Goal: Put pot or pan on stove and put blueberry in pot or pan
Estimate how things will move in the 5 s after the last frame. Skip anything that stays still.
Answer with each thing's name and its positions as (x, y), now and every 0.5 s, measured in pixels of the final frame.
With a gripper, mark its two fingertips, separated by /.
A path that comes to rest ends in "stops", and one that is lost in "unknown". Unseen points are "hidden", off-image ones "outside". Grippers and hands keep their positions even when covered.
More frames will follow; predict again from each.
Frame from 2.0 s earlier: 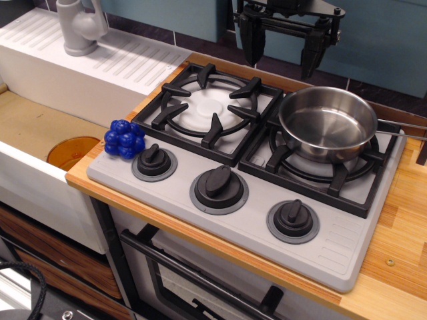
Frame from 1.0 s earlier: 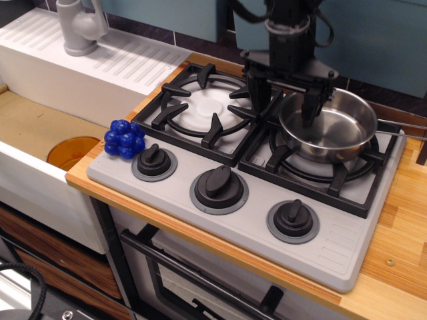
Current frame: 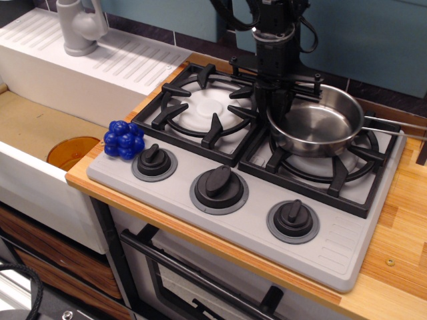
steel saucepan: (317, 121) (320, 108) (322, 80) (275, 55) (241, 48) (208, 62) (199, 91) stops
black robot gripper: (266, 118)/(276, 121) (267, 101)/(278, 104) (268, 71)/(279, 75) (227, 46)/(238, 50) (197, 41)/(207, 45) (167, 58)/(177, 64) (155, 87)/(172, 97) (153, 79)/(188, 95) (147, 50)/(186, 64) (142, 39)/(178, 53) (119, 32)/(159, 51)

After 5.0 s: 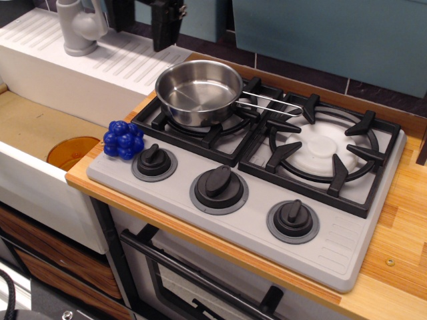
blue toy blueberry cluster: (123, 140) (123, 140) (123, 140) (123, 140) (123, 140) (119, 140) (115, 142) (110, 110) (105, 77) (117, 61) (153, 58)
black robot gripper: (119, 32)/(159, 51) (103, 54)/(144, 76) (95, 88)/(137, 107) (93, 104)/(132, 122) (95, 118)/(135, 136) (98, 131)/(136, 147) (97, 140)/(137, 155) (93, 111)/(133, 125) (88, 81)/(129, 94) (97, 66)/(142, 78) (131, 63)/(179, 73)

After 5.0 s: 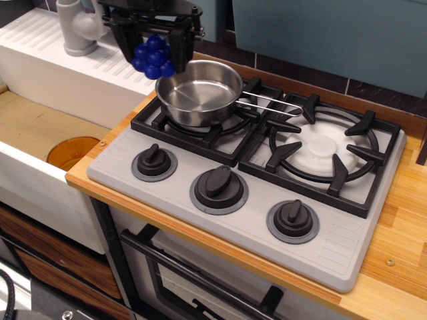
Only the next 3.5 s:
blue toy blueberry cluster: (153, 58) (179, 71) (185, 86) (189, 89) (193, 88) stops
black robot gripper: (131, 63)/(179, 73) (156, 73)/(203, 82) (159, 75)/(207, 84) (152, 74)/(201, 85) (132, 52)/(183, 64) (124, 43)/(175, 52) stops

